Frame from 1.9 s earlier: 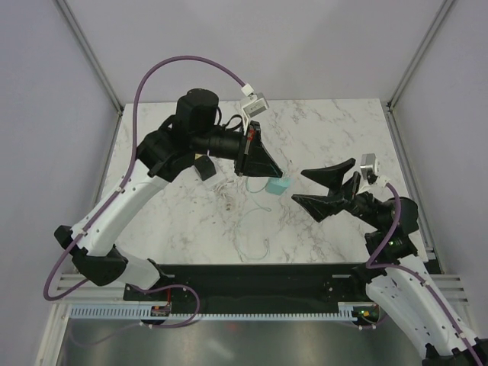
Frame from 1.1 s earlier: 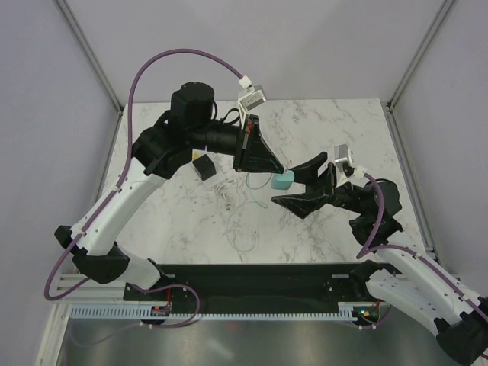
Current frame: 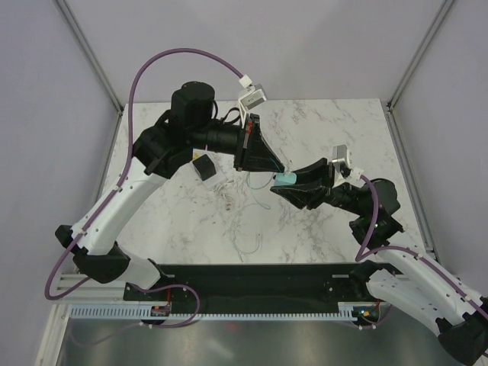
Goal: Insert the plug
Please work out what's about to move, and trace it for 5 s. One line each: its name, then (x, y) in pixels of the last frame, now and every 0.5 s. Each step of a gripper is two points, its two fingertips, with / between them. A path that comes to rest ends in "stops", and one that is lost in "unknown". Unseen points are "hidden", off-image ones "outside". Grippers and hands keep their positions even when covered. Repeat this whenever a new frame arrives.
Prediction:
teal charger plug: (285, 180) (284, 181) (283, 183) (273, 191) (272, 189) (270, 190) (268, 187) (259, 177) (243, 158) (202, 123) (190, 116)
robot's left gripper: (284, 168)/(284, 168) (282, 167)/(282, 167) (277, 159)/(281, 176) (272, 166)/(277, 183) (269, 182)/(273, 193) (269, 189)/(270, 190) (267, 184)/(269, 188) (256, 169)/(260, 172) (240, 154)/(245, 158) (194, 113)/(200, 115) (177, 105)/(183, 105)
robot's right gripper: (272, 186)/(274, 176) (272, 185)/(274, 175) (271, 189)/(273, 179) (263, 201)/(263, 192) (262, 202)/(262, 193) (261, 201)/(260, 193) (262, 208)/(262, 188) (266, 212)/(271, 190) (267, 209)/(275, 189) (267, 205)/(277, 188) (261, 205)/(271, 190)

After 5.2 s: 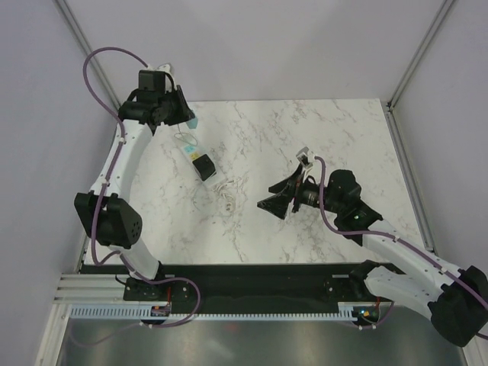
teal charger plug: (191, 120) (191, 136) (194, 148) (195, 150) (197, 150) hidden hidden hidden hidden (248, 169) (238, 165)
white power strip with black adapter: (198, 161) (198, 161) (198, 161) (198, 161) (198, 161) (199, 160) (202, 157) (208, 152) (219, 150) (228, 167) (228, 169)
robot's left gripper: (186, 117)/(192, 115) (188, 133)/(193, 131) (190, 149)/(195, 146) (193, 149)/(197, 146) (193, 148)/(198, 146) (195, 149)/(200, 147) (197, 149)/(202, 146) (203, 144)/(208, 142) (221, 141)/(225, 141) (248, 167)/(252, 168) (239, 159)/(243, 161)
robot's right gripper: (258, 203)/(269, 189) (254, 197)/(265, 185) (250, 194)/(262, 182) (245, 191)/(258, 180) (240, 193)/(254, 181) (239, 193)/(254, 181) (230, 194)/(246, 182) (223, 187)/(241, 175) (244, 176)/(267, 166) (287, 169)/(313, 166) (279, 175)/(304, 173)

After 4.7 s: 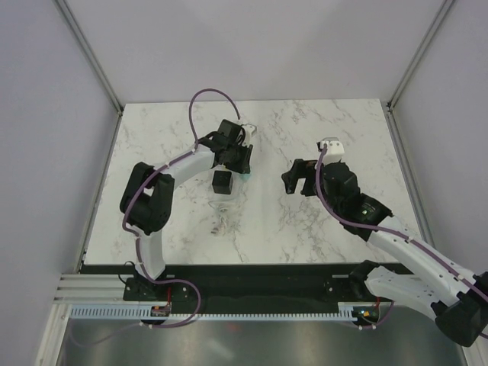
teal charger plug: (245, 174) (232, 157) (213, 158) (212, 158) (212, 157) (216, 157) (224, 162) (225, 162) stops
robot's left gripper: (243, 169)/(248, 171) (232, 152)/(238, 153) (213, 153)/(218, 154) (191, 140)/(196, 140) (209, 153)/(214, 154) (217, 151)/(222, 151) (222, 160)/(227, 160) (224, 157)/(229, 157) stops
robot's right gripper: (284, 175)/(309, 173) (278, 174)/(302, 172) (278, 173)/(301, 170) (276, 174)/(299, 171) (276, 175)/(299, 172) (277, 176)/(300, 173) (279, 175)/(303, 172) (283, 173)/(306, 171) (283, 173)/(307, 170) (285, 172)/(309, 170) (288, 172)/(311, 170)

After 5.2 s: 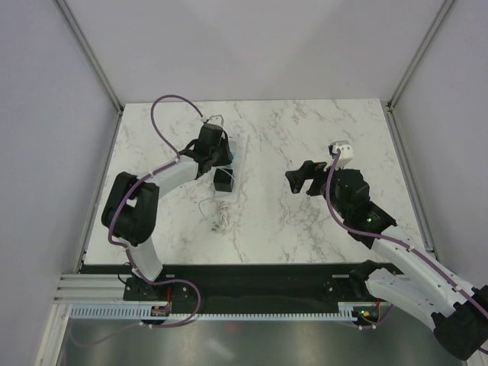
white power strip with black adapter: (230, 168) (230, 168) (230, 168) (230, 168) (230, 168) (230, 169) (231, 168) (236, 167) (239, 164) stops
robot's left gripper: (226, 157)/(231, 156) (227, 153)/(232, 153) (226, 155)/(231, 154) (226, 156)/(231, 156) (227, 157)/(232, 156) (227, 158)/(232, 157) (227, 159)/(233, 158) (233, 160)/(238, 158) (238, 156)/(243, 155) (240, 158)/(245, 157) (240, 159)/(246, 158)
robot's right gripper: (288, 172)/(311, 170) (288, 172)/(312, 170) (289, 171)/(313, 169) (289, 172)/(313, 169) (289, 171)/(313, 169) (289, 173)/(313, 170) (291, 174)/(315, 171) (292, 176)/(315, 173) (293, 176)/(316, 173) (296, 179)/(320, 175) (306, 179)/(330, 174)

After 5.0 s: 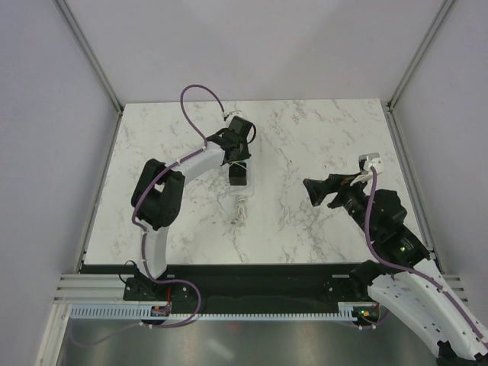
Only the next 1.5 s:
robot's left gripper: (240, 159)/(246, 158) (241, 165)/(257, 163) (232, 166)/(251, 166) (230, 148)/(252, 151)

